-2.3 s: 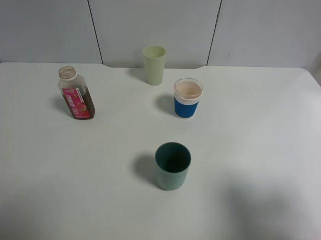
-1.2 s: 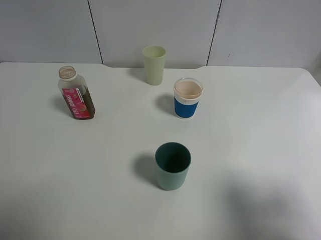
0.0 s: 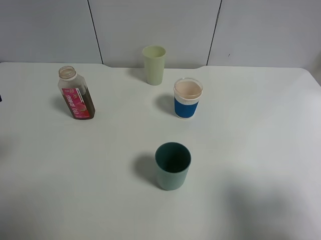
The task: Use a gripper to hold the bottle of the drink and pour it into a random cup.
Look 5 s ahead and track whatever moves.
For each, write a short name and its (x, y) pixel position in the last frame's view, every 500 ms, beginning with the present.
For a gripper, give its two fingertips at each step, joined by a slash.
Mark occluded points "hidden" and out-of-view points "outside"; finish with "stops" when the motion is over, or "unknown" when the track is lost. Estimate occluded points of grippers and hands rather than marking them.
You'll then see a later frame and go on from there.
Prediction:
black gripper: (2, 99)/(0, 90) (36, 101)/(31, 92) (71, 104)/(62, 94) (106, 106)/(93, 96) (78, 103)/(66, 94) (48, 98)/(37, 92) (17, 94)/(8, 90) (23, 97)/(11, 94) (30, 92)/(18, 89) (40, 92)/(26, 87) (51, 97)/(36, 89)

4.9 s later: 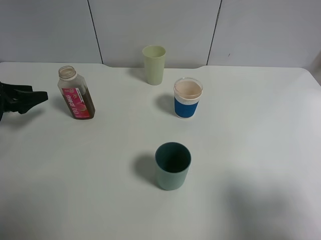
drink bottle with pink label: (77, 94) (77, 94) (78, 94) (79, 94) (80, 94) (80, 94) (82, 96) (83, 97) (82, 96) (77, 75) (79, 64)
black gripper: (48, 96)/(32, 89) (60, 101)/(48, 91) (70, 100)/(57, 89) (79, 100)/(66, 87) (88, 100)/(75, 86) (96, 102)/(84, 88) (96, 103)/(87, 91) (95, 103)/(89, 93) (94, 101)/(88, 92) (92, 80)/(85, 72) (94, 68)/(85, 60)

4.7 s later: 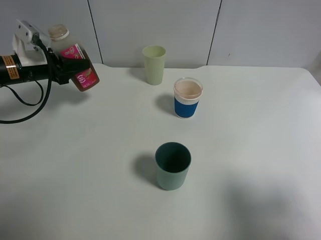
drink bottle with pink label: (74, 59) (83, 68) (90, 73) (102, 81) (114, 87) (121, 75) (131, 68) (144, 69) (150, 64) (155, 60) (160, 57)
black gripper: (90, 64)/(83, 56) (98, 72)/(87, 64) (104, 77)/(88, 69) (116, 85)/(99, 77) (128, 92)/(110, 83) (134, 80)/(117, 71) (143, 73)/(127, 63) (155, 76)/(140, 64) (162, 72)/(147, 59) (166, 68)/(152, 56) (170, 64)/(157, 53)

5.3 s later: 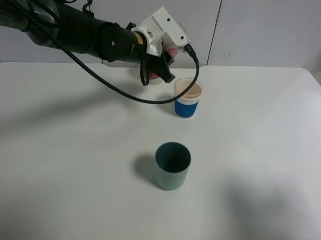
drink bottle with pink label: (162, 55) (162, 57) (162, 59) (161, 58) (157, 60) (152, 66) (150, 69) (146, 71) (141, 73) (134, 73) (134, 68)
black gripper: (173, 61)/(160, 50) (171, 65)/(160, 51) (169, 68)/(161, 51) (168, 69)/(161, 50) (165, 71)/(159, 51) (159, 76)/(155, 57) (156, 79)/(153, 59) (153, 81)/(147, 61) (149, 82)/(141, 63) (142, 82)/(133, 63) (142, 78)/(134, 58)

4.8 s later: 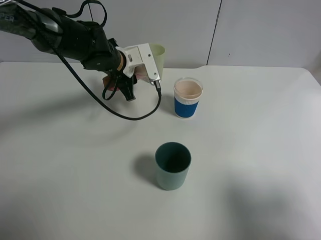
drink bottle with pink label: (128, 71) (138, 67) (142, 67) (148, 64) (154, 60) (158, 58) (158, 56) stops
black gripper: (136, 80)/(127, 61) (146, 77)/(140, 57) (149, 78)/(145, 57) (154, 75)/(151, 53) (158, 72)/(157, 50) (161, 69)/(161, 47) (161, 68)/(162, 46) (160, 67)/(162, 45) (159, 67)/(162, 45) stops

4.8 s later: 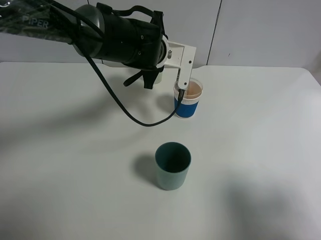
drink bottle with pink label: (158, 54) (159, 54) (159, 53) (159, 52) (159, 52) (159, 49) (160, 49) (160, 47) (160, 46) (161, 45) (161, 44)
black gripper: (157, 66)/(162, 44) (157, 66)/(164, 44) (157, 65)/(164, 43) (156, 64)/(165, 43) (156, 63)/(165, 42) (155, 61)/(165, 40) (156, 60)/(167, 40) (155, 58)/(167, 39) (154, 57)/(168, 38) (155, 55)/(170, 36) (155, 54)/(170, 36)

